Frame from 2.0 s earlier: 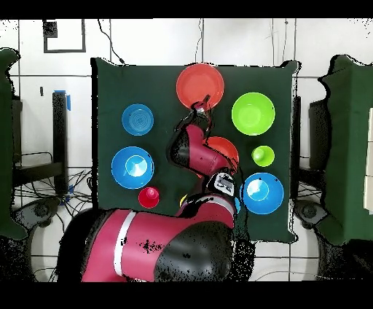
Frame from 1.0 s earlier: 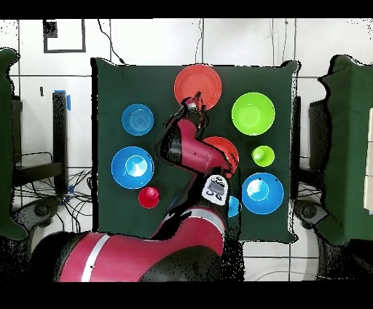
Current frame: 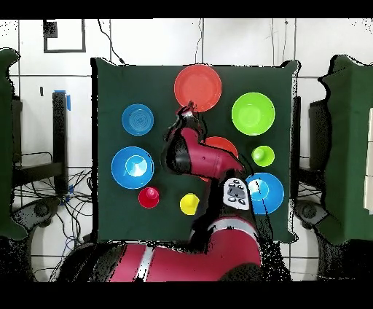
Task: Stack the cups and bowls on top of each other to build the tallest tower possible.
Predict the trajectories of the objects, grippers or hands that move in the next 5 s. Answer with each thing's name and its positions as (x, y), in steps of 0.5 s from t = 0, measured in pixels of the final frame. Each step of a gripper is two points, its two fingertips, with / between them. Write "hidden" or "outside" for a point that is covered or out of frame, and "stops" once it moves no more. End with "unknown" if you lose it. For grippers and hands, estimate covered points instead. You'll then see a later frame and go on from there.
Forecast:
large blue bowl: (132, 167) (132, 167) (132, 167) (132, 167) (132, 167) (132, 167) (132, 167) (140, 167) (144, 166) (140, 169) (138, 172)
gripper: (194, 103)/(199, 113) (173, 148)/(178, 157) (141, 172)/(149, 180) (133, 166)/(143, 174) (140, 163)/(150, 170) (146, 164)/(156, 170) (149, 169)/(159, 174) (153, 165)/(162, 170) (154, 161)/(163, 166) (151, 161)/(160, 165) (147, 161)/(156, 165)

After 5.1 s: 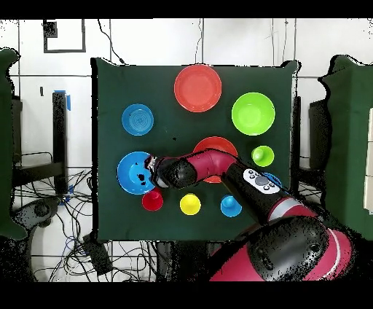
large blue bowl: (138, 173) (131, 167) (125, 164) (130, 159) (142, 146) (154, 136) (157, 132) (166, 131) (185, 129) (192, 132) (186, 128)
small blue bowl: (138, 120) (138, 120) (138, 120) (138, 120) (140, 112) (141, 105) stops
gripper: (147, 161)/(156, 165) (146, 162)/(148, 163) (142, 159)/(143, 160) (147, 154)/(148, 155) (162, 144)/(162, 144) (173, 136)/(173, 136) (174, 133)/(174, 133) (183, 133)/(183, 133) (204, 133)/(204, 133) (205, 134)/(205, 134) (200, 132)/(200, 132)

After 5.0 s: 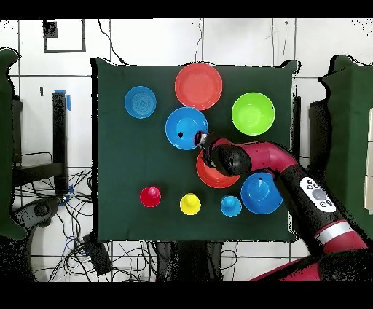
large blue bowl: (186, 128) (185, 128) (185, 127) (184, 127) (180, 125) stops
gripper: (199, 132)/(199, 132) (190, 131)/(199, 133) (189, 131)/(198, 133) (188, 130)/(197, 132) (184, 127)/(194, 129) (187, 126)/(197, 128) (188, 125)/(197, 127) (192, 123)/(202, 125) (201, 113)/(211, 116) (201, 101)/(211, 104) (207, 101)/(217, 105)

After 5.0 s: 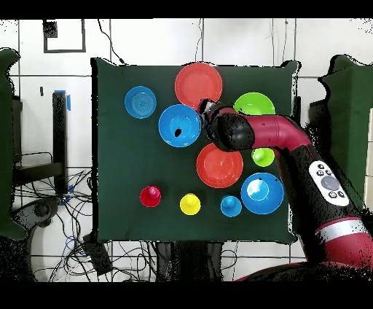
gripper: (205, 100)/(215, 105) (214, 107)/(224, 111) (218, 133)/(228, 139) (236, 136)/(243, 145) (254, 132)/(261, 142) (248, 134)/(248, 146) (240, 135)/(238, 147) (243, 123)/(241, 135) (245, 114)/(244, 126) (240, 121)/(238, 133) (236, 126)/(233, 137)

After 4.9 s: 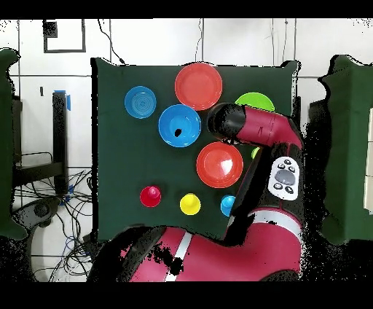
shallow red bowl: (220, 165) (220, 165) (220, 165) (220, 165) (220, 167) (217, 168) (215, 169) (214, 170) (210, 165) (209, 154) (203, 150)
gripper: (237, 126)/(234, 138) (228, 124)/(226, 135) (224, 123)/(222, 134) (220, 132)/(218, 143) (217, 140)/(215, 150) (217, 145)/(217, 145) (218, 144)/(218, 144) (217, 147)/(217, 147) (214, 145)/(214, 145) (209, 133)/(209, 133) (204, 130)/(204, 130)

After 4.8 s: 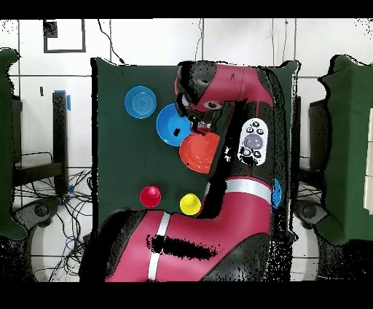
shallow red bowl: (203, 152) (202, 148) (200, 143) (198, 136) (194, 133) (195, 129) (204, 120) (216, 110) stops
gripper: (206, 131)/(206, 131) (204, 127)/(204, 127) (205, 125)/(205, 125) (203, 118)/(203, 118) (196, 114)/(196, 114) (195, 114)/(195, 114) (204, 91)/(204, 91) (199, 83)/(199, 83) (181, 85)/(181, 85) (177, 85)/(177, 85) (198, 79)/(198, 79)

